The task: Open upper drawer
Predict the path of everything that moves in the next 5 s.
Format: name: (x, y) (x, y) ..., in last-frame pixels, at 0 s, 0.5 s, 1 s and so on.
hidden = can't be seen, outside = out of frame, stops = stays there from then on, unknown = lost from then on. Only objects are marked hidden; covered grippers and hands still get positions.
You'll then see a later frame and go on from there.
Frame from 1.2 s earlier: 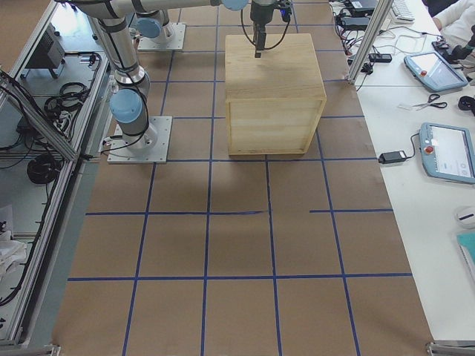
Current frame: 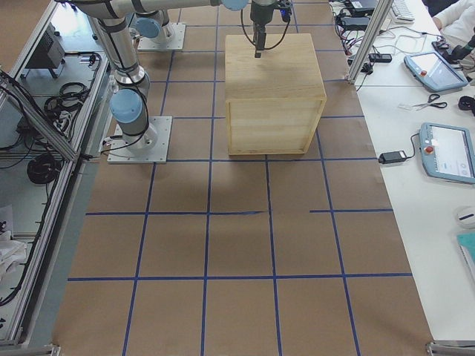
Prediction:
wooden drawer: hidden hidden hidden hidden hidden (267, 47) (266, 38) (265, 27) stops

